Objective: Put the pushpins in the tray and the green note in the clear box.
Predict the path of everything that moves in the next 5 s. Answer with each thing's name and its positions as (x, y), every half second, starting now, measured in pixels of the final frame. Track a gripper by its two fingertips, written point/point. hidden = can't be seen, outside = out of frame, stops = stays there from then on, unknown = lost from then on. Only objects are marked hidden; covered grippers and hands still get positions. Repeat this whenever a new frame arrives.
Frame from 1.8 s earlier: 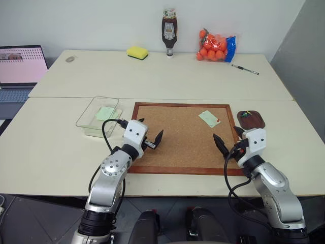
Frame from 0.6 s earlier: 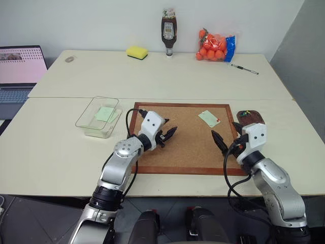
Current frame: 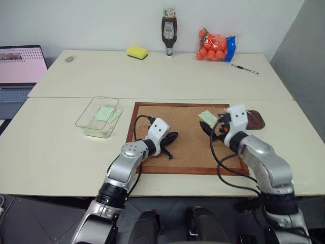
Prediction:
right gripper: (200, 121)/(218, 114) (196, 116)/(209, 109) (198, 115)/(208, 110) (201, 114)/(207, 110) (203, 113)/(206, 111) (203, 111)/(206, 109) (204, 111)/(209, 107) (204, 112)/(211, 107) (203, 112)/(210, 107) stops

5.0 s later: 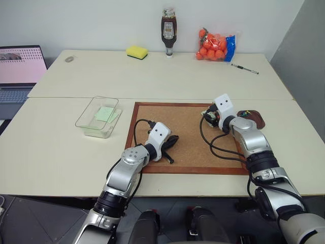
right gripper: (203, 114)/(210, 109) (201, 114)/(208, 108) (200, 114)/(206, 108) (201, 113)/(205, 110) (203, 113)/(206, 111) (205, 110)/(207, 108) (220, 109)/(222, 107) (249, 118)/(251, 116) (251, 120)/(253, 118) (247, 121)/(253, 117) (235, 120)/(245, 115)

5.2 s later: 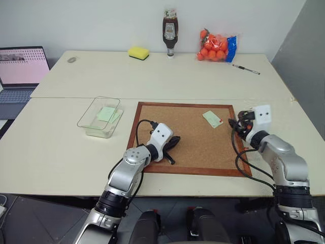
red pushpin: (221, 120) hidden hidden hidden hidden hidden hidden hidden (257, 121) stops
right gripper: (229, 119)/(240, 114) (218, 118)/(226, 115) (220, 120)/(222, 119) (220, 116)/(222, 115) (234, 112)/(236, 111) (255, 118)/(258, 117) (250, 113)/(257, 112) (246, 109)/(257, 107) (208, 126)/(217, 121) (211, 125)/(214, 123) (211, 118)/(213, 117)

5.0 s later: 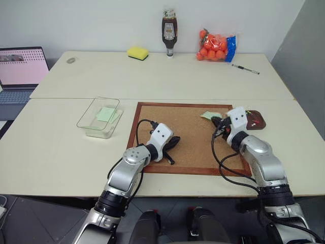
green paper note: (211, 116) (210, 110) (207, 110) (201, 110) (198, 112) (198, 115) (199, 117) (193, 111) (194, 108) (191, 108) (190, 107)
left gripper: (179, 136)/(180, 138) (178, 134)/(180, 136) (180, 113)/(190, 127) (190, 107)/(198, 125) (195, 108)/(200, 119) (197, 114)/(197, 116) (196, 116)/(197, 117) (190, 111)/(191, 113) (191, 110)/(192, 111) (188, 110)/(189, 111) (188, 109)/(189, 111)
right gripper: (211, 118)/(213, 117) (210, 111)/(211, 110) (207, 111)/(209, 110) (201, 110)/(202, 109) (197, 111)/(199, 109) (200, 109)/(202, 107) (211, 104)/(212, 101) (251, 112)/(254, 107) (248, 117)/(253, 114) (244, 117)/(250, 114) (245, 115)/(250, 111)

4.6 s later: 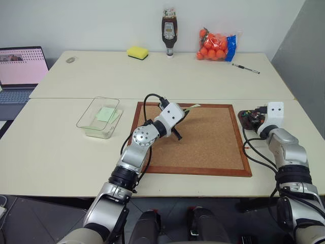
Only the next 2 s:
green paper note: (191, 108) (190, 107) (177, 104) (115, 89) (90, 106)
left gripper: (188, 110)/(189, 111) (188, 109)/(189, 110) (175, 106)/(176, 107) (115, 93)/(116, 93) (93, 111)/(95, 111)
right gripper: (243, 117)/(249, 113) (246, 115)/(250, 111) (235, 114)/(238, 108) (170, 117)/(175, 106) (156, 119)/(160, 108)

